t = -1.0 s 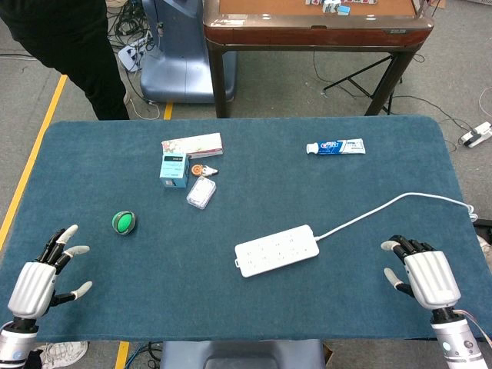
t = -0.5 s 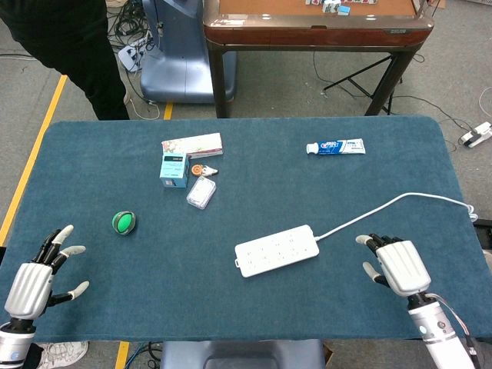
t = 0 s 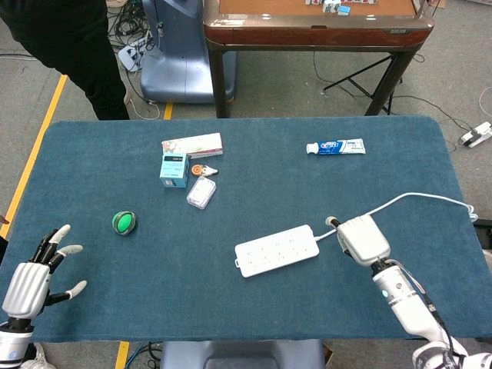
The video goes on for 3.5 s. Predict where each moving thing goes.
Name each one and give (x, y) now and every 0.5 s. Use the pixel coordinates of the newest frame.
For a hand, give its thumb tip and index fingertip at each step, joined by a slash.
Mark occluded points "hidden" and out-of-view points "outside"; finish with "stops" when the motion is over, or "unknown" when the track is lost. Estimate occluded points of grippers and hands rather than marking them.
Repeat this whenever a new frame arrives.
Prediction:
right robot hand: (342, 246)/(327, 222) (318, 244)/(302, 225) (316, 249)/(301, 231) (315, 251)/(300, 235) (314, 252)/(300, 237) (315, 253)/(301, 238) (321, 254)/(307, 236) (346, 254)/(329, 227)

